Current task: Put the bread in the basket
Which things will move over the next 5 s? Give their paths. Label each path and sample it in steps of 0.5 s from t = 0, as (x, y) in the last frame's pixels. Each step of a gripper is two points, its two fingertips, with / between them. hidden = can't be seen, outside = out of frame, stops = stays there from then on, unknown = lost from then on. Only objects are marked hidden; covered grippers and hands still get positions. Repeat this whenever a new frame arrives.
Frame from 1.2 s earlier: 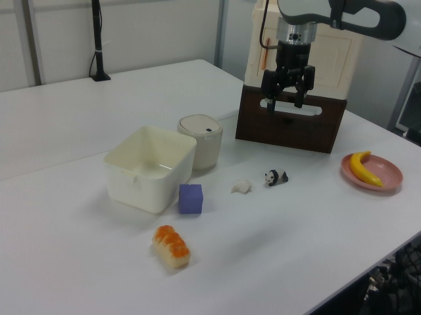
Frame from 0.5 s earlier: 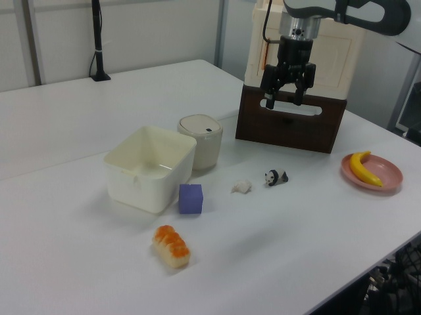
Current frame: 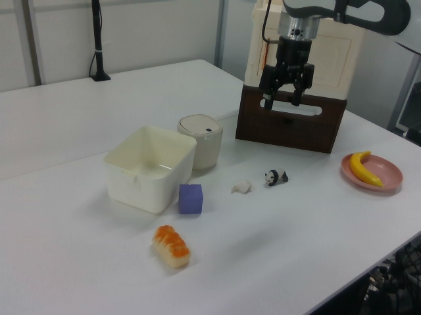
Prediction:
bread roll with orange top: (171, 247) (171, 247) (171, 247) (171, 247) (171, 247) (168, 244) (175, 206) (181, 165) (179, 140) (149, 172) (148, 174)
gripper: (295, 106)/(269, 109) (276, 121)/(252, 127) (229, 169)/(204, 181) (189, 214)/(161, 229) (178, 244)/(152, 260) (173, 247)/(166, 251) (178, 216)/(174, 218) (193, 149)/(189, 150) (185, 139)/(179, 137) (199, 137)/(173, 132) (254, 118)/(227, 125)

